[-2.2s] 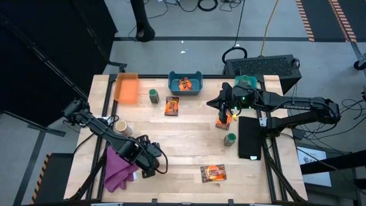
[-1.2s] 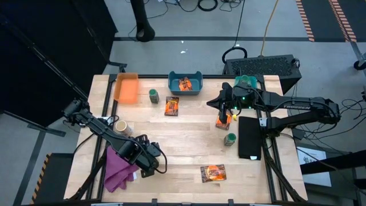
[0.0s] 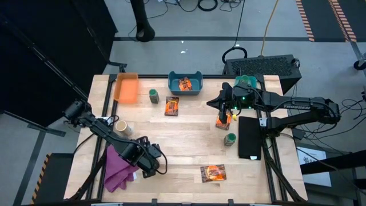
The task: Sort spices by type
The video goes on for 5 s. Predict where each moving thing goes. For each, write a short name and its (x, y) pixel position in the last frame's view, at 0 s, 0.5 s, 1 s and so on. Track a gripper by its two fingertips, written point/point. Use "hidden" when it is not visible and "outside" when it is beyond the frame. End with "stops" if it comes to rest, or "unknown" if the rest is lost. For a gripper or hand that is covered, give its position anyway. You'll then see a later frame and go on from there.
robot's left gripper: (152, 151)/(155, 164) (154, 154)/(156, 165) (152, 153)/(154, 164) (155, 133)/(157, 144) (149, 116)/(153, 126) (144, 94)/(149, 103) (128, 77)/(137, 83) (125, 69)/(134, 73) (122, 73)/(131, 76) stops

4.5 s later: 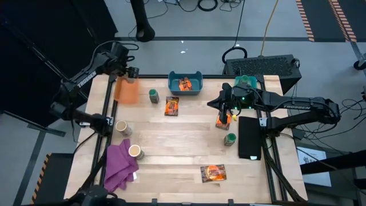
robot's left gripper: (123, 73)/(132, 75) (124, 73)/(133, 75) (125, 74)/(134, 75) (126, 75)/(135, 76) (125, 74)/(135, 76) (125, 73)/(135, 75) (123, 71)/(133, 74) (129, 70)/(139, 75) (155, 83)/(161, 93) (170, 105)/(172, 117) (177, 113)/(178, 124)
robot's right gripper: (207, 104)/(207, 104) (207, 104)/(207, 104) (208, 104)/(208, 104) (208, 104)/(208, 104) (208, 104)/(208, 104) (208, 104)/(208, 104) (208, 104)/(208, 104) (208, 105)/(208, 105) (205, 106)/(205, 106) (205, 116)/(205, 116) (208, 124)/(208, 124)

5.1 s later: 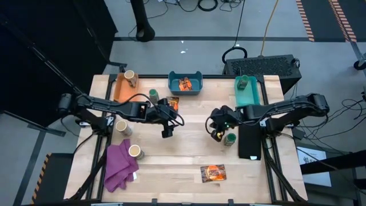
robot's left gripper: (177, 113)/(178, 124) (176, 111)/(178, 123) (176, 109)/(178, 121) (178, 110)/(178, 123) (170, 106)/(171, 119) stops
robot's right gripper: (210, 126)/(210, 126) (225, 127)/(225, 127) (240, 132)/(240, 132) (244, 138)/(244, 138) (239, 137)/(239, 137) (231, 138)/(238, 136) (231, 136)/(241, 133) (227, 137)/(237, 134) (227, 137)/(237, 134) (225, 138)/(235, 136) (227, 139)/(233, 138)

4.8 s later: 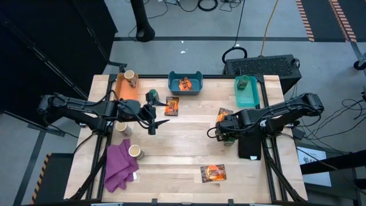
green-lidded spice jar: (230, 140) (228, 139) (215, 130) (223, 114) (232, 98) (240, 82) (248, 88) (246, 90) (245, 94) stops
robot's right gripper: (225, 139)/(234, 137) (227, 139)/(233, 138) (216, 129)/(222, 127) (220, 107)/(226, 104) (231, 87)/(236, 85) (238, 80)/(244, 78) (246, 86)/(252, 84) (244, 88)/(250, 86) (242, 93)/(248, 91) (241, 94)/(248, 92) (241, 90)/(249, 87)

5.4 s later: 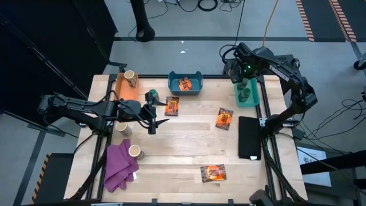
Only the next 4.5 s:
robot's left gripper: (168, 105)/(169, 118) (167, 106)/(168, 119) (167, 107)/(169, 120) (173, 120)/(175, 132) (173, 125)/(176, 137) (177, 125)/(180, 137) (179, 124)/(183, 136) (171, 111)/(174, 122) (173, 108)/(174, 118) (173, 107)/(173, 117)
robot's right gripper: (240, 81)/(249, 78) (228, 85)/(236, 79) (206, 113)/(210, 103) (205, 130)/(205, 117) (211, 145)/(210, 132) (221, 132)/(222, 118) (220, 118)/(224, 106) (221, 108)/(227, 98) stops

